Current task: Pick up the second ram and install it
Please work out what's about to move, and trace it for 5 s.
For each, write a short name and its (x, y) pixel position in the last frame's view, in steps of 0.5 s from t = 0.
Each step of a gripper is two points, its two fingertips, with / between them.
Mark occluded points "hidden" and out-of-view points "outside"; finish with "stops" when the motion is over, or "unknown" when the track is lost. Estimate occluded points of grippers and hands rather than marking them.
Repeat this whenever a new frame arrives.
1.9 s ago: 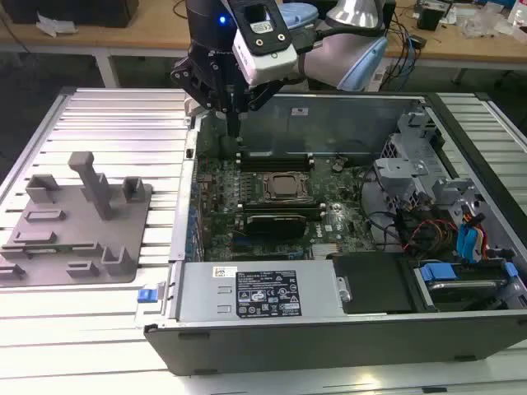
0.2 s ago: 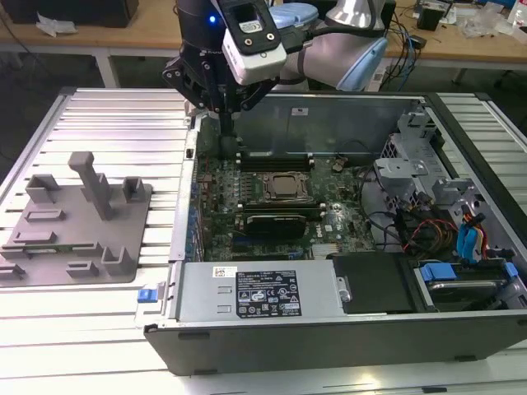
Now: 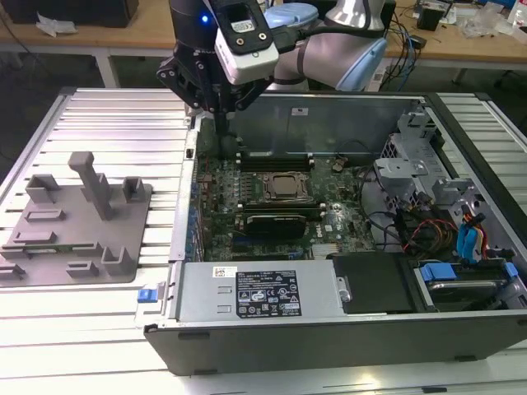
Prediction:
gripper: (221, 146)/(221, 146) (216, 146)/(216, 146) (214, 146)/(214, 146) (207, 146)/(207, 146) (202, 146)/(202, 146) (200, 146)/(200, 146) (187, 146)/(187, 146) (175, 147)/(175, 147) (163, 147)/(163, 147) (150, 149)/(150, 149) (136, 150)/(136, 150)

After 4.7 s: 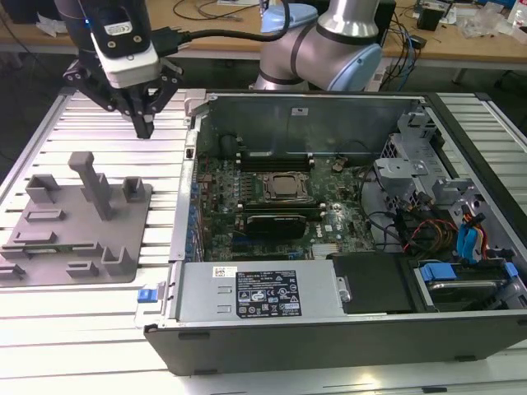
gripper: (146, 149)/(146, 149) (133, 150)/(133, 150) (123, 151)/(123, 151) (116, 153)/(116, 153) (112, 156)/(112, 156) (102, 159)/(102, 159) (81, 162)/(81, 162) (66, 164)/(66, 164) (60, 167)/(60, 167) (50, 171)/(50, 171) (40, 177)/(40, 177)

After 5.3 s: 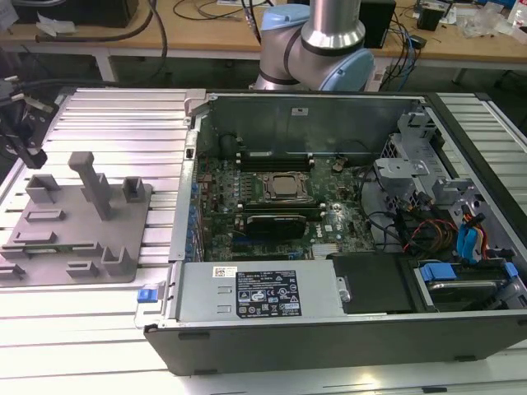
gripper: (37, 179)/(37, 179) (34, 184)/(34, 184) (29, 191)/(29, 191) (24, 201)/(24, 201) (23, 203)/(23, 203) (23, 203)/(23, 203) (24, 203)/(24, 203) (23, 203)/(23, 203) (22, 204)/(22, 204) stops

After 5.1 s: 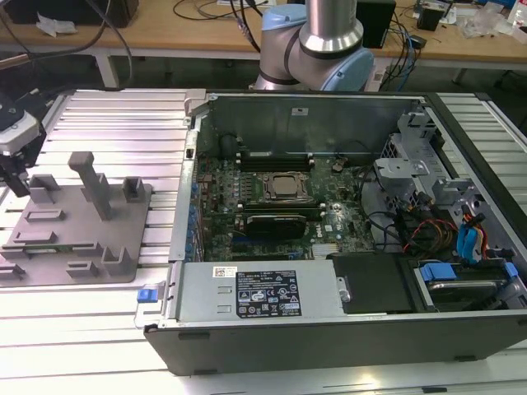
gripper: (21, 207)/(21, 207) (21, 210)/(21, 210) (21, 211)/(21, 211) (21, 212)/(21, 212) (21, 213)/(21, 213) (22, 215)/(22, 215) (22, 216)/(22, 216) (23, 219)/(23, 219) (24, 226)/(24, 226) (25, 232)/(25, 232) (26, 234)/(26, 234)

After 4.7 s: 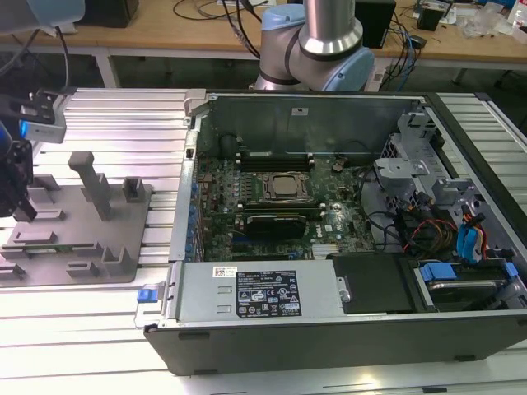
gripper: (26, 233)/(26, 233) (27, 236)/(27, 236) (30, 240)/(30, 240) (33, 245)/(33, 245) (36, 250)/(36, 250) (38, 252)/(38, 252) (39, 254)/(39, 254) (39, 254)/(39, 254) (41, 249)/(37, 259) (40, 252)/(35, 262) (40, 255)/(36, 265)

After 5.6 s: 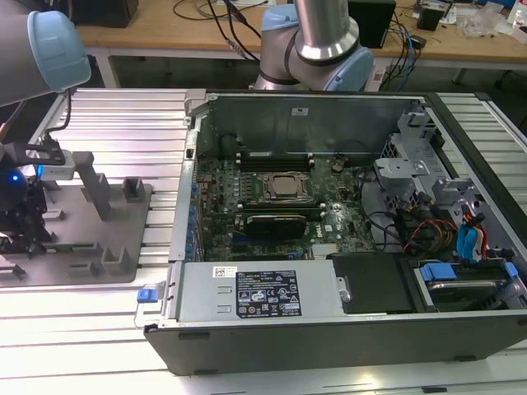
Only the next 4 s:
green RAM stick: (49, 249) (49, 249) (49, 249) (49, 249) (49, 248) (48, 246) (43, 240) (38, 234) (33, 228)
gripper: (41, 256)/(37, 266) (40, 259)/(38, 264) (39, 259)/(37, 264) (40, 259)/(38, 264) (39, 261)/(39, 261) (38, 260)/(38, 260) (32, 253)/(32, 253) (27, 247)/(27, 247) (22, 240)/(22, 240)

